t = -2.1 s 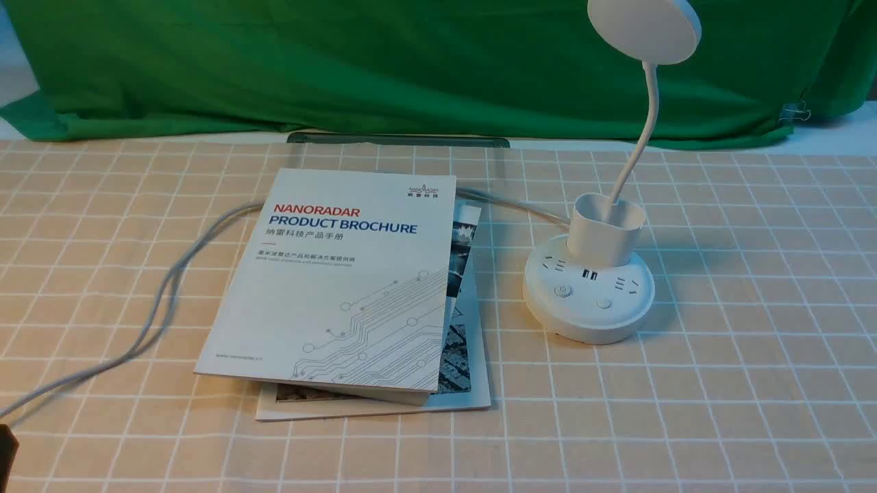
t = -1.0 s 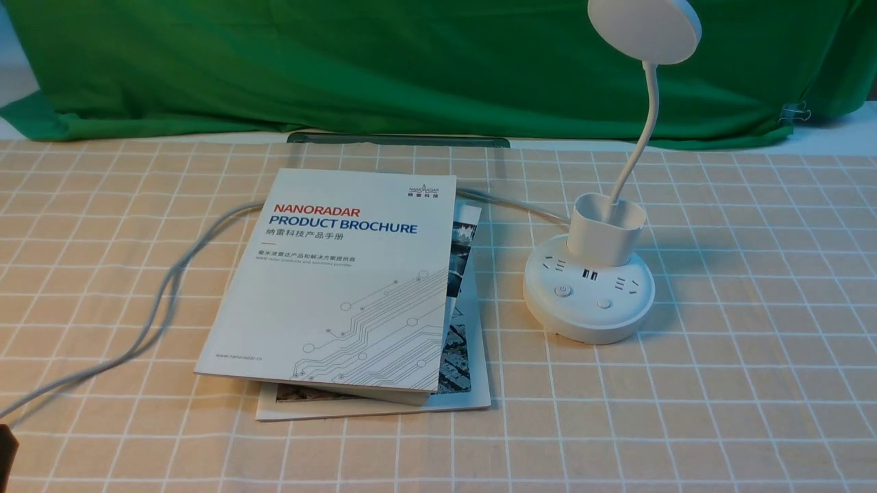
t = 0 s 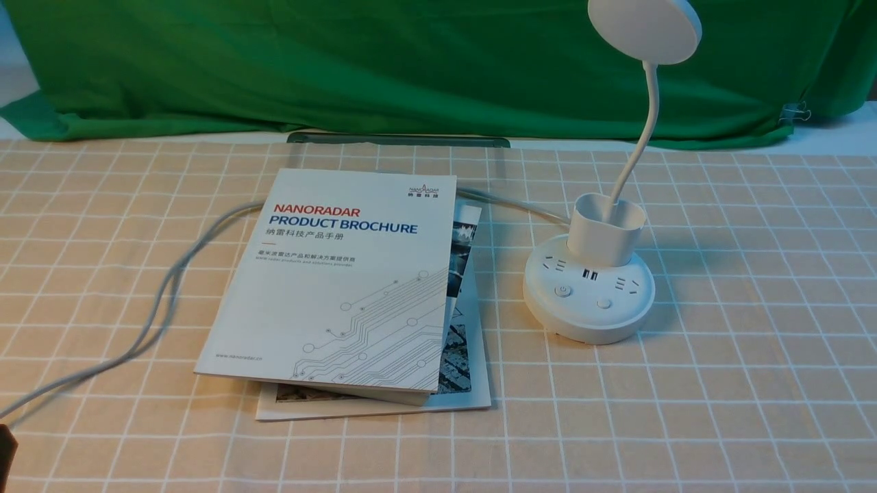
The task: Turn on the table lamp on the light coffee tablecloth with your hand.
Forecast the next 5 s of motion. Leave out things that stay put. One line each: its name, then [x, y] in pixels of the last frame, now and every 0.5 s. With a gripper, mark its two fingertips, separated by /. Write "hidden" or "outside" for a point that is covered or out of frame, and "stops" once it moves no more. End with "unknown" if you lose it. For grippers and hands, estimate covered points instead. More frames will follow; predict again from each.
robot's right gripper: outside outside outside outside [689, 289]/[692, 287] [615, 295]/[618, 293] [606, 298]/[609, 296] [604, 299]/[607, 297] [610, 273]/[613, 272] [672, 231]/[675, 229] [617, 281]/[619, 279]

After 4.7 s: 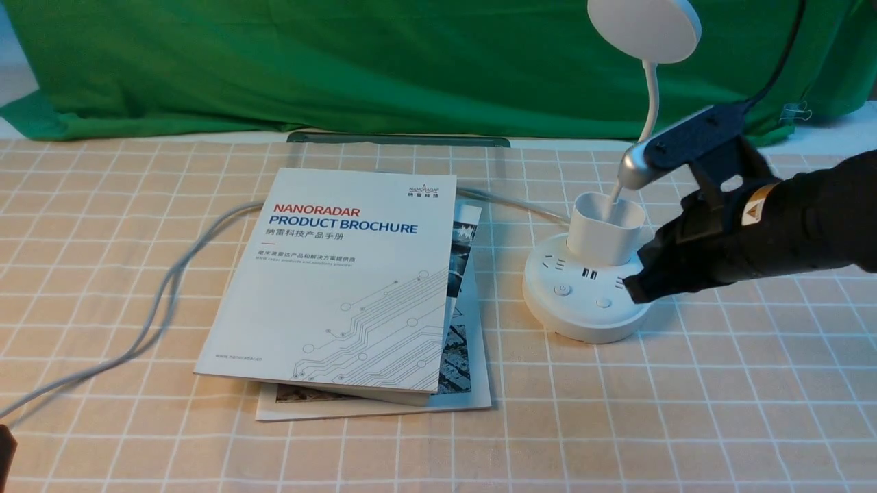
robot's right gripper: [648, 256]/[651, 254] [610, 282]/[613, 281] [605, 296]/[608, 294] [603, 291]/[606, 289] [597, 292]/[600, 290] [597, 290]/[599, 288] [601, 299]/[603, 297] [601, 306]/[603, 304] [644, 218]/[647, 216] [842, 285]/[850, 281] outside

